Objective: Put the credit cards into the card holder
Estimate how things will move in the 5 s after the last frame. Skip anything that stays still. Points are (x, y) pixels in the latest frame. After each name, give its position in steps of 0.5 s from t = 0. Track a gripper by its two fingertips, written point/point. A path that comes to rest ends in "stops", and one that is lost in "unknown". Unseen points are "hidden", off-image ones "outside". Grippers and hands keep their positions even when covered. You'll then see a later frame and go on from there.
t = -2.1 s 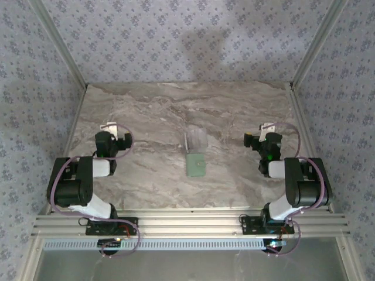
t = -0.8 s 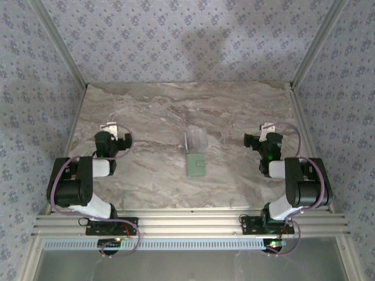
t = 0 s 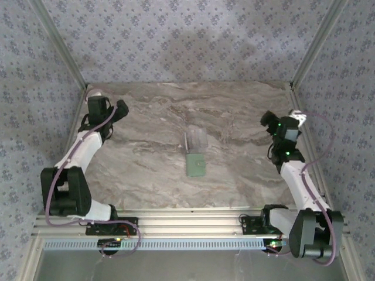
robot's left gripper: (104, 116)/(121, 106) (143, 143)/(158, 137) (171, 161)/(173, 161) (185, 160)/(186, 160) (189, 161)/(189, 161) (190, 161)/(190, 161) (190, 161)/(190, 161) (191, 161)/(191, 161) (190, 160)/(190, 160) (188, 169)/(188, 169) (185, 164)/(185, 164)
robot's right gripper: (270, 114)/(288, 126) (247, 125)/(267, 136) (212, 161)/(221, 160) (202, 165)/(209, 164) (195, 162)/(202, 161) (195, 163)/(203, 161) (200, 159)/(201, 159) (201, 163)/(202, 163) (209, 164)/(209, 164) (203, 164)/(204, 164) (199, 165)/(199, 165)

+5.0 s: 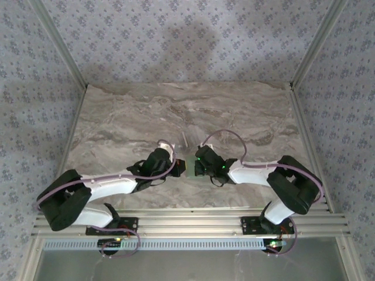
robot's left gripper: (185, 164)/(185, 164) (190, 167)/(190, 167) (191, 167)/(191, 167) (193, 166)/(193, 166) (193, 166)/(193, 166) (193, 166)/(193, 166) (192, 166)/(192, 166) (189, 162)/(189, 162) (188, 162)/(188, 162) (183, 169)/(183, 169) (184, 167)/(184, 166)
robot's right gripper: (198, 165)/(199, 165) (196, 165)/(197, 165) (197, 165)/(197, 165) (204, 167)/(204, 167) (201, 172)/(206, 171) (196, 164)/(203, 163) (194, 163)/(201, 162) (190, 159)/(196, 158) (190, 159)/(196, 158) (192, 159)/(198, 158) (195, 158)/(196, 158)

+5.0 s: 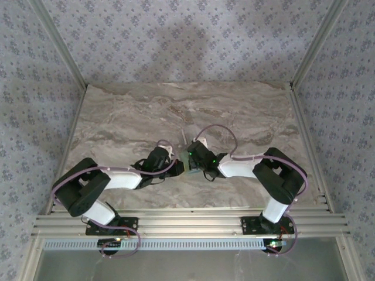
green card holder: (190, 162) (194, 162) (199, 161) (206, 159) stops
robot's left gripper: (184, 167)/(184, 167) (189, 164)/(190, 164) (194, 163)/(194, 163) (199, 159)/(200, 159) (200, 159)/(201, 159) (198, 160)/(200, 160) (198, 161)/(199, 161) (198, 161)/(199, 161) (198, 161)/(199, 161) (201, 166)/(203, 166) (202, 166)/(203, 166)
robot's right gripper: (195, 158)/(196, 158) (197, 160)/(198, 160) (205, 161)/(205, 161) (214, 164)/(215, 164) (226, 168)/(231, 169) (206, 168)/(215, 168) (206, 164)/(213, 165) (207, 165)/(211, 165) (208, 164)/(208, 164) (213, 166)/(214, 166) (204, 167)/(205, 167)

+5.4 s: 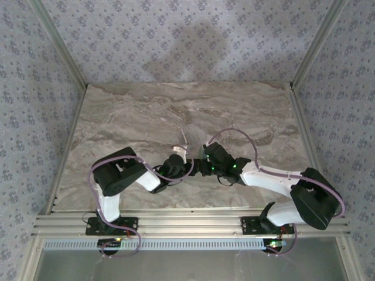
green card holder: (207, 159) (207, 159) (204, 159) (201, 162) (199, 164) (198, 164) (197, 165) (197, 164) (198, 162) (198, 164) (199, 165)
robot's left gripper: (197, 164)/(201, 164) (196, 164)/(200, 164) (196, 169)/(200, 169) (187, 171)/(191, 171) (181, 171)/(185, 170) (181, 171)/(183, 170) (177, 171)/(180, 170) (169, 171)/(172, 170) (157, 174)/(160, 173) (175, 172)/(178, 172) (179, 170)/(182, 169)
robot's right gripper: (201, 165)/(204, 165) (199, 165)/(209, 164) (209, 167)/(210, 166) (201, 169)/(202, 168) (197, 169)/(197, 169) (202, 164)/(202, 164) (190, 174)/(196, 169) (182, 181)/(192, 174) (183, 178)/(192, 173) stops

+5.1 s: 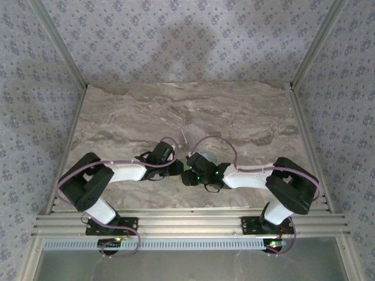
robot's right gripper: (185, 177)/(193, 175) (194, 161)/(200, 159) (199, 161)/(205, 159) (199, 160)/(207, 158) (199, 160)/(206, 158) (200, 159)/(202, 158) (195, 164)/(202, 162) (198, 167)/(205, 165) (205, 166)/(216, 165) (202, 168)/(208, 167) (193, 169)/(200, 167)

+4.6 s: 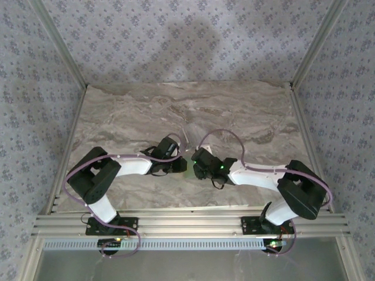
robot's left gripper: (183, 169)/(186, 168) (183, 169)/(186, 168) (184, 168)/(186, 168) (184, 168)/(186, 168) (184, 168)/(187, 167) (182, 166)/(186, 164) (170, 167)/(175, 166) (178, 163)/(184, 162) (173, 161)/(179, 159) stops
robot's right gripper: (198, 168)/(204, 167) (196, 168)/(206, 166) (205, 168)/(216, 167) (205, 167)/(207, 167) (189, 175)/(198, 172) (183, 177)/(195, 172) (185, 175)/(197, 171) (202, 166)/(208, 165) (202, 170)/(210, 169) (184, 141)/(196, 138) (181, 141)/(191, 138)

